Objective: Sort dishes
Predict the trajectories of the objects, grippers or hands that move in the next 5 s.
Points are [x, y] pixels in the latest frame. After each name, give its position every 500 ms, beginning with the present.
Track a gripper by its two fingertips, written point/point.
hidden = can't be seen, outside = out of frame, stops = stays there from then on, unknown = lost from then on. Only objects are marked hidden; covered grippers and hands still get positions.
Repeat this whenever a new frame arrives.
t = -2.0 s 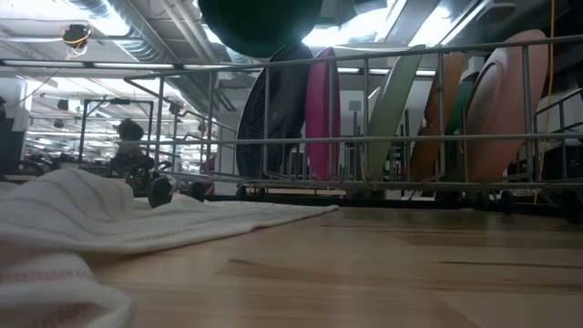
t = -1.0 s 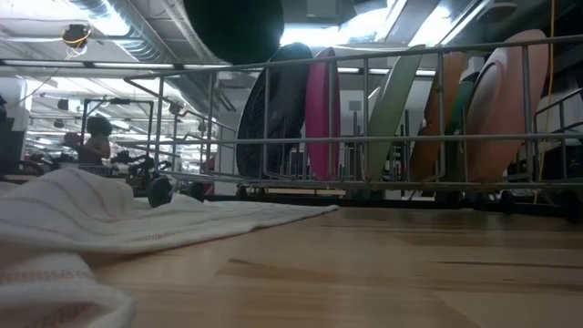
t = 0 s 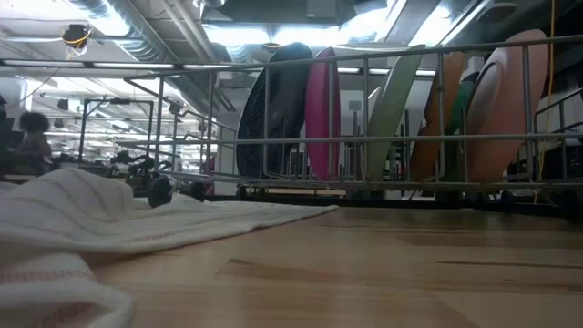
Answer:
right gripper: outside outside outside outside outside outside outside [302, 57]/[308, 62] [303, 63]/[310, 67] [307, 69]/[314, 73] [312, 75]/[318, 79]

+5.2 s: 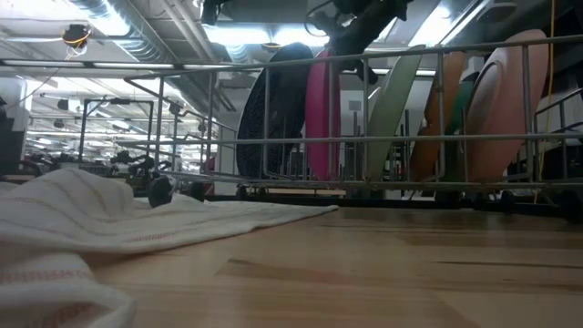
left gripper: outside outside outside outside [182, 29]/[179, 5] [184, 41]/[179, 17] [177, 55]/[172, 32] [159, 63]/[154, 41] [142, 79]/[139, 59] [128, 114]/[127, 96] [127, 121]/[130, 103]
right gripper: [314, 77]/[321, 82] [314, 77]/[322, 83] outside outside [437, 15]/[448, 0] [449, 25]/[453, 5] [467, 34]/[468, 11] [485, 41]/[489, 18] [503, 56]/[505, 34] [517, 72]/[519, 50] [517, 78]/[517, 58]

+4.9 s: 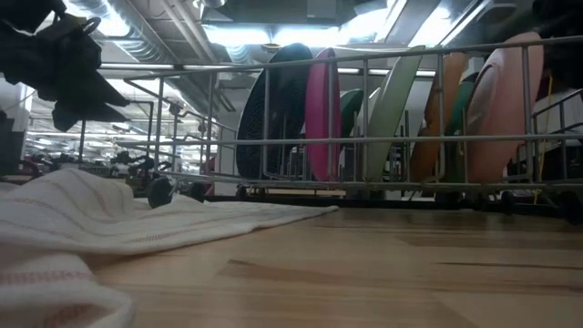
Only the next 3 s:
left gripper: [128, 120]/[130, 103] [124, 122]/[130, 104] [124, 122]/[129, 104] [124, 122]/[129, 104] [118, 130]/[123, 113] [111, 139]/[116, 121] [110, 139]/[115, 123]
right gripper: [517, 80]/[517, 60] [516, 68]/[516, 51] [524, 75]/[524, 56] [531, 85]/[529, 65] [535, 99]/[531, 80] [535, 111]/[530, 95] [533, 113]/[529, 96]

